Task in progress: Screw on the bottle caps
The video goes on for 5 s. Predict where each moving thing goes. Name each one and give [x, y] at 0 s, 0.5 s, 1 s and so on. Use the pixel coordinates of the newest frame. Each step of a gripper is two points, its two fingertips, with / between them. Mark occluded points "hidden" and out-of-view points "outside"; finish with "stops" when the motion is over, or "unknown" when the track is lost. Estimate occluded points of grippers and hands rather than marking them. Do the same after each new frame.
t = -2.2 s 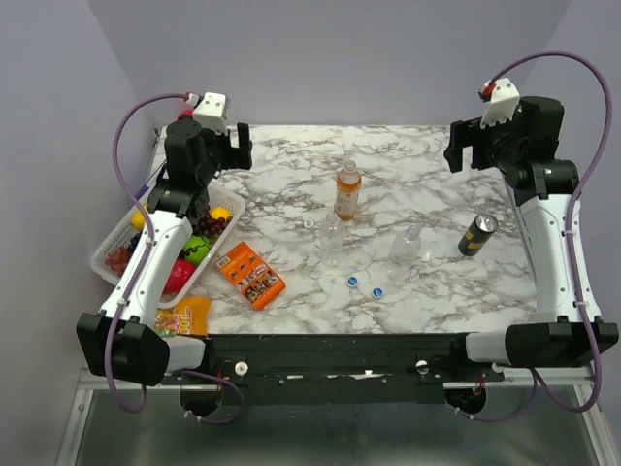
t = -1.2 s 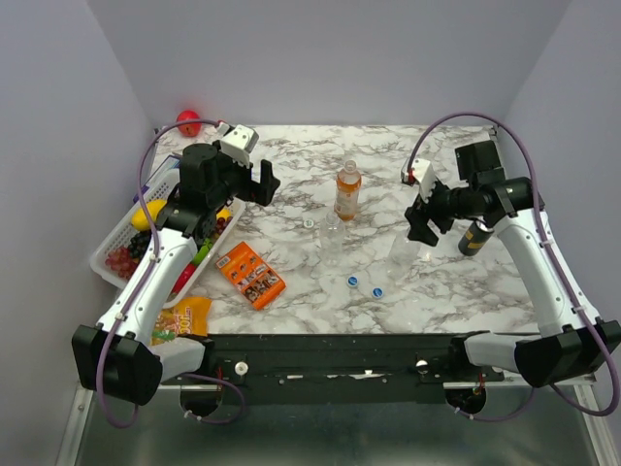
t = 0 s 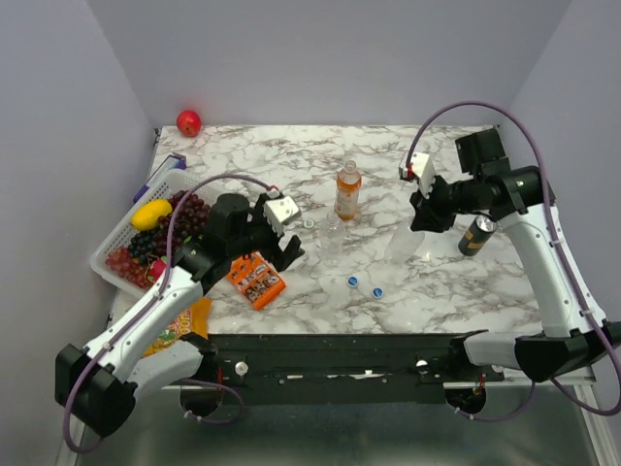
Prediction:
clear plastic bottle: [406, 240] [363, 264] [331, 276] [320, 276] [320, 274] [313, 272] [301, 261] [289, 240] [279, 233] [285, 247] [301, 271]
robot's left gripper: [287, 224]/[305, 251] [302, 266]/[314, 297] [315, 272]/[322, 306] [321, 271]/[327, 305] [325, 272]/[328, 307] [321, 276]/[325, 300] [303, 264]/[312, 286] [290, 247]/[302, 265] [282, 243]/[296, 259] [288, 254]/[300, 272] [312, 278]/[316, 301]
robot's right gripper: [412, 225]/[415, 218] [370, 260]/[369, 252] [332, 251]/[330, 243] [324, 257]/[322, 249] [320, 256]/[318, 248] [325, 263]/[322, 238] [375, 308]/[374, 283] [380, 306]/[379, 285] [375, 301]/[374, 284] [378, 299]/[377, 289] [373, 252]/[373, 240]

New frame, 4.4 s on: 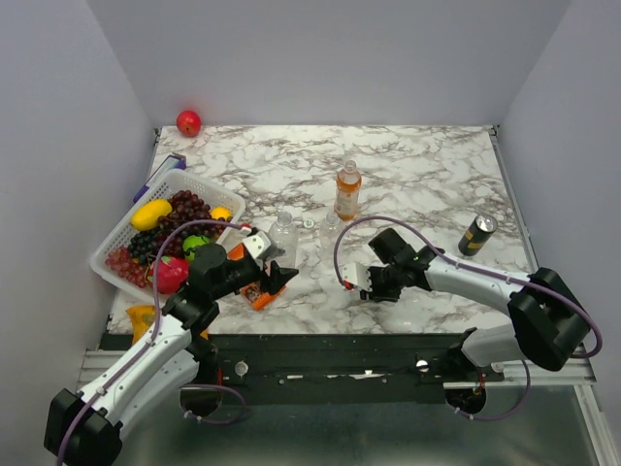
clear plastic bottle: [282, 242] [298, 266] [310, 287] [310, 289] [310, 289] [310, 288] [310, 288] [307, 270] [305, 263] [304, 260] [308, 264]
robot's left gripper: [287, 252]/[299, 269] [310, 276]/[316, 298] [313, 287]/[315, 310] [314, 290]/[316, 313] [313, 290]/[315, 313] [313, 287]/[315, 310] [312, 287]/[315, 309] [306, 272]/[313, 293] [295, 263]/[305, 282] [297, 263]/[308, 282] [305, 266]/[314, 286]
robot's right gripper: [376, 298]/[375, 288] [374, 259]/[374, 247] [345, 276]/[342, 263] [326, 284]/[322, 271] [322, 280]/[318, 267] [325, 283]/[321, 270] [326, 282]/[322, 270] [321, 268]/[322, 255] [311, 247]/[317, 238] [309, 245]/[318, 232] [312, 248]/[321, 216]

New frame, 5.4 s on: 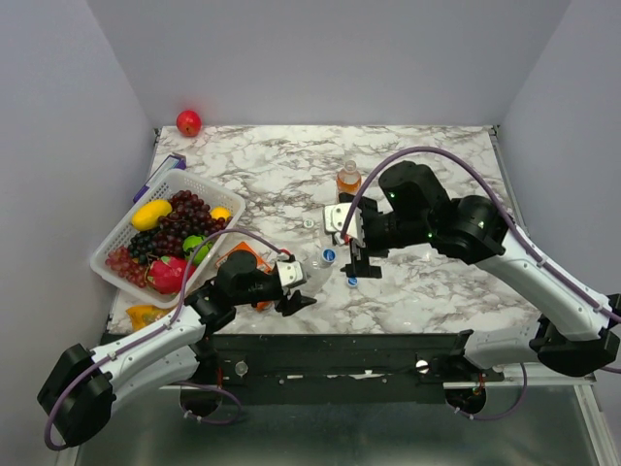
clear plastic bottle: [313, 274] [313, 277] [311, 272] [302, 255] [308, 259] [310, 257] [309, 256] [310, 252] stops
blue bottle cap: [328, 255] hidden hidden [314, 232] [320, 239] hidden hidden hidden hidden hidden [332, 226]
robot's left gripper: [312, 279]/[318, 300] [315, 283]/[319, 305] [313, 279]/[319, 300] [309, 270]/[316, 290] [309, 274]/[315, 294] [312, 271]/[317, 291] [310, 267]/[316, 286] stops
robot's right gripper: [341, 268]/[336, 224] [331, 285]/[318, 242] [332, 284]/[319, 242] [349, 292]/[339, 253] [336, 266]/[331, 222] [323, 274]/[312, 233] [333, 273]/[327, 231] [346, 281]/[343, 242] [338, 269]/[336, 229] [340, 266]/[340, 226] [343, 245]/[347, 205]

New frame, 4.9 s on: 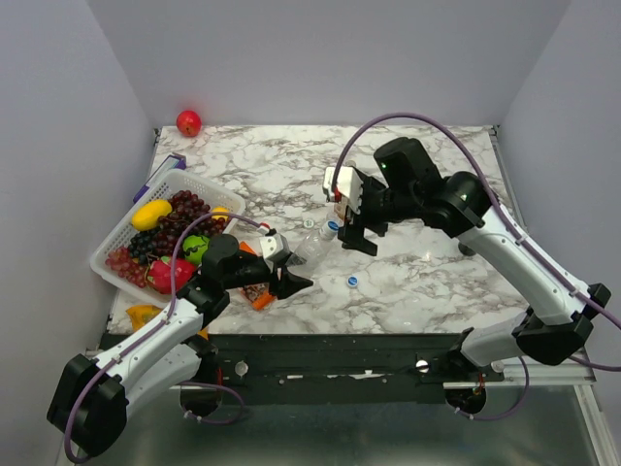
robot's right gripper: [343, 244]/[348, 205] [341, 236]/[340, 210] [334, 252]/[330, 229] [328, 250]/[324, 227] [341, 265]/[336, 222] [334, 258]/[330, 215] [336, 264]/[330, 223] [338, 264]/[332, 223] [346, 244]/[346, 205] [332, 256]/[323, 213] [334, 260]/[325, 219]

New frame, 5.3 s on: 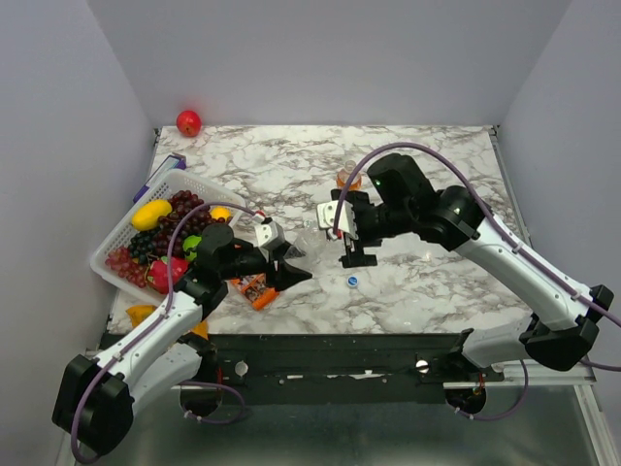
clear plastic bottle: [310, 242] [307, 233] [311, 242] [312, 241] [311, 238] [305, 224] [308, 245] [309, 247] [310, 248] [308, 244] [309, 240]
blue bottle cap: hidden [324, 208] hidden hidden hidden [325, 199] [339, 234] hidden hidden hidden [338, 229]
robot's left gripper: [307, 254]/[312, 273] [303, 248]/[309, 266] [306, 258]/[311, 277] [308, 254]/[313, 272] [307, 250]/[312, 268] [300, 242]/[306, 260] [296, 246]/[299, 268] [298, 248]/[300, 270] [298, 248]/[300, 271] [288, 242]/[296, 263] [287, 235]/[295, 256]
robot's right gripper: [339, 260]/[332, 218] [351, 253]/[350, 212] [330, 247]/[324, 204] [331, 255]/[325, 214] [339, 255]/[336, 213] [354, 252]/[354, 214] [357, 257]/[349, 224] [349, 258]/[339, 229] [341, 250]/[336, 236] [327, 240]/[328, 231] [316, 213]/[322, 204]

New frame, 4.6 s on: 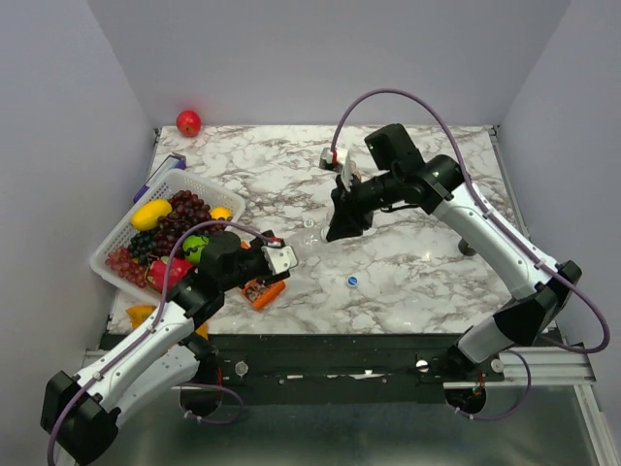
clear plastic bottle: [308, 243] [309, 239] [318, 227] [322, 217] [325, 208] [356, 183] [416, 158] [409, 171] [402, 173] stops
blue bottle cap: hidden [338, 229] [342, 212] [342, 194] [341, 175] [370, 145] hidden hidden hidden hidden hidden
robot's left gripper: [286, 241]/[294, 261] [291, 236]/[299, 258] [310, 238]/[316, 260] [316, 235]/[322, 256] [323, 220]/[334, 239] [300, 211]/[319, 243] [290, 181]/[313, 205] [258, 158]/[284, 175] [255, 154]/[282, 170] stops
robot's right gripper: [326, 238]/[328, 230] [322, 211]/[327, 195] [337, 222]/[339, 191] [330, 212]/[330, 199] [327, 181]/[332, 173] [368, 129]/[377, 119] [416, 113]/[426, 108] [403, 145]/[411, 141] [399, 149]/[407, 144] stops

